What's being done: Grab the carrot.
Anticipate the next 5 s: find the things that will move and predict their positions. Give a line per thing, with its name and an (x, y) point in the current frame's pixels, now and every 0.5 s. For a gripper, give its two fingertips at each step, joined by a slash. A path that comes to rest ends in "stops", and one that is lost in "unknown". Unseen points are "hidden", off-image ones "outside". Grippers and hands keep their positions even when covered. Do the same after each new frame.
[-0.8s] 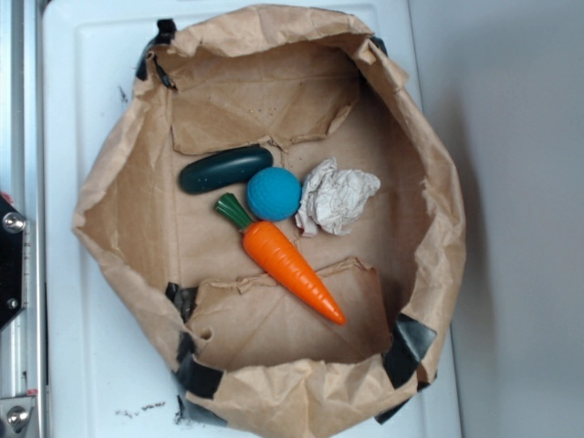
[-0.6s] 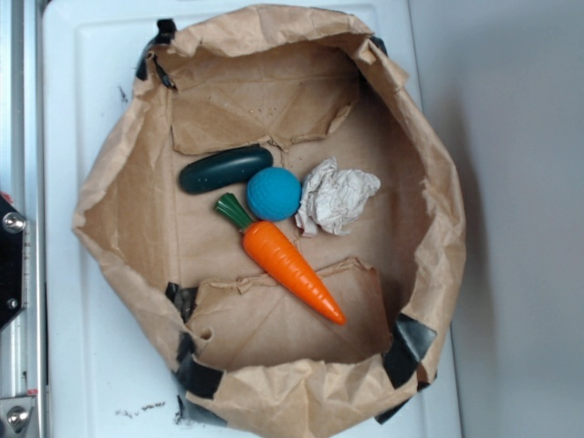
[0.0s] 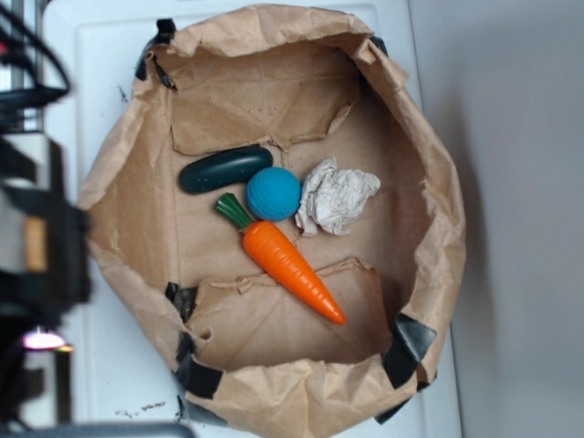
orange toy carrot: (281, 259) (281, 259) (281, 259) (281, 259) (281, 259) (281, 259) (281, 259) (281, 259) (281, 259) (289, 256) (296, 253)
crumpled white paper: (335, 197) (335, 197) (335, 197) (335, 197) (335, 197) (335, 197) (335, 197) (335, 197) (335, 197) (344, 193) (352, 185)
black robot gripper: (41, 146)/(47, 358) (183, 136)/(183, 310) (209, 130)/(205, 287) (229, 134)/(224, 278) (233, 166)/(228, 278) (309, 161)/(300, 259) (298, 181)/(286, 280) (287, 188)/(272, 291) (298, 187)/(283, 284) (301, 202)/(286, 287) (297, 222)/(283, 287)

